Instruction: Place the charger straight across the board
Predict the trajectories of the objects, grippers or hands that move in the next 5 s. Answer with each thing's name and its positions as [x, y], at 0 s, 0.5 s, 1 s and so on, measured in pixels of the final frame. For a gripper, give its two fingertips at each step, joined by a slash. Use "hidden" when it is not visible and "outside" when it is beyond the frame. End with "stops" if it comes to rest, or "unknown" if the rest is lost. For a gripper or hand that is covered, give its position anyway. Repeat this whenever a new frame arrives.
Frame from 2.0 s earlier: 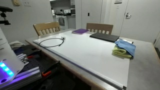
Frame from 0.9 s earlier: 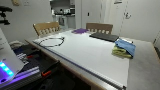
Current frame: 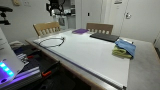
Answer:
gripper: [61, 16]/[52, 16] [60, 21]/[51, 20] [60, 22]/[51, 22] [63, 27]/[54, 27] [65, 31]/[57, 31] [65, 31]/[57, 31] [67, 34]/[59, 34] [67, 36]/[59, 37] [67, 37]/[59, 38] [65, 38]/[60, 38] [69, 38]/[64, 38]

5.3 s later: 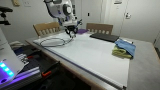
white charger with black cable: [58, 42] [58, 41] [63, 41] [66, 41] [68, 42] [70, 43] [72, 44] [72, 45] [72, 46] stops
gripper: [75, 37]/[71, 37] [74, 34]/[70, 34] [82, 34]/[77, 34] [89, 33]/[85, 34] [91, 35]/[87, 35] [93, 36]/[90, 36] [96, 40]/[93, 40] [97, 43]/[95, 44] [95, 47]/[94, 47] [93, 51]/[94, 50] [93, 51]/[94, 50]

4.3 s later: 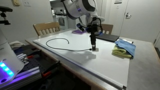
gripper: [94, 50]/[94, 49] [93, 51]/[94, 51] [93, 51]/[94, 50] [93, 51]/[95, 49] [95, 44]/[94, 44] [90, 37]/[86, 38] [86, 35]/[80, 36] [85, 33]/[78, 34] [80, 34]/[72, 34] [80, 34]/[72, 34] [77, 36]/[69, 36]

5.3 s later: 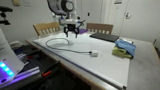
gripper: [76, 38]/[68, 37] [73, 41]/[65, 41] [72, 42]/[64, 42] [72, 42]/[68, 42] [73, 41]/[72, 41] [71, 39]/[71, 39] [72, 39]/[71, 39] [74, 40]/[68, 41] [75, 41]/[68, 43] [73, 42]/[71, 42] [73, 41]/[72, 41]

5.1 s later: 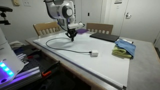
white charger with black cable: [72, 48] [72, 48] [71, 48] [70, 47] [69, 47] stops
gripper: [73, 40]/[72, 41] [70, 38]/[69, 38] [69, 38]/[69, 38] [67, 37]/[67, 37] [65, 35]/[65, 36] [61, 34]/[61, 34] [61, 34]/[61, 35] [59, 34]/[59, 34] [56, 34]/[56, 34] [56, 33]/[57, 33] [56, 29]/[59, 30]

